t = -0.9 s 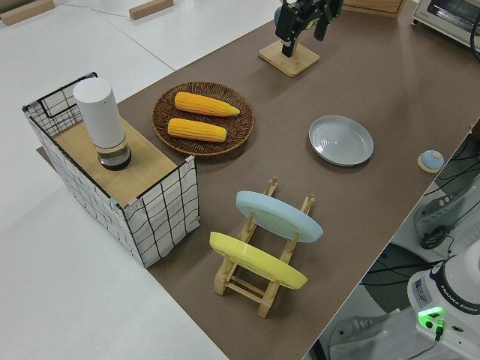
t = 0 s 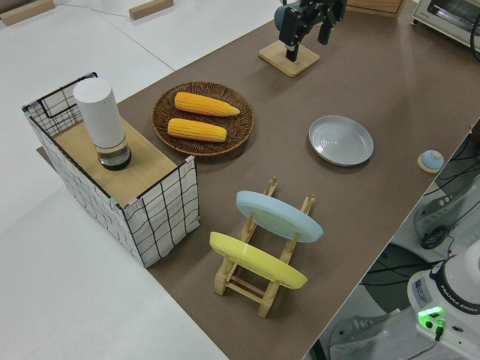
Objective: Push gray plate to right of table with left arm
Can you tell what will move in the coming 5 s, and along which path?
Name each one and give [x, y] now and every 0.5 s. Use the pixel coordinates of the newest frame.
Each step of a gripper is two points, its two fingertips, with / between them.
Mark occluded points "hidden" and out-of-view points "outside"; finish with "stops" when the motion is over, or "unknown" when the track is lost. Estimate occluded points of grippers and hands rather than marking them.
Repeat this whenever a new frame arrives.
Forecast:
gray plate: [341, 140] [341, 140] [341, 140] [341, 140] [341, 140] [341, 140] [341, 140] [341, 140] [341, 140] [339, 142] [354, 123]
black robot gripper: [291, 60]/[323, 43] [300, 77]/[329, 59] [309, 95]/[335, 75] [317, 113]/[341, 92] [320, 137]/[343, 115] [322, 155]/[344, 134] [320, 164]/[342, 142] [319, 167]/[340, 145] [317, 170]/[339, 148] [322, 163]/[329, 155] [340, 141]/[344, 137]

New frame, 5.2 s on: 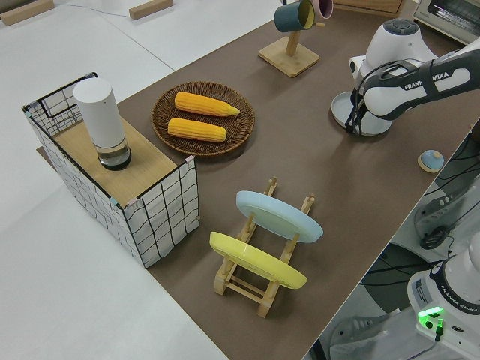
gray plate: [361, 113] [374, 96] [385, 83] [394, 73] [401, 65] stops
black robot gripper: [349, 131]/[353, 128] [364, 113]/[367, 110] [376, 100]/[379, 97] [386, 90]/[389, 86] [391, 83]/[396, 77] [378, 84]/[388, 70] [363, 83]/[378, 64] [346, 78]/[362, 61] [328, 74]/[346, 57] [315, 65]/[336, 49] [302, 57]/[327, 41]

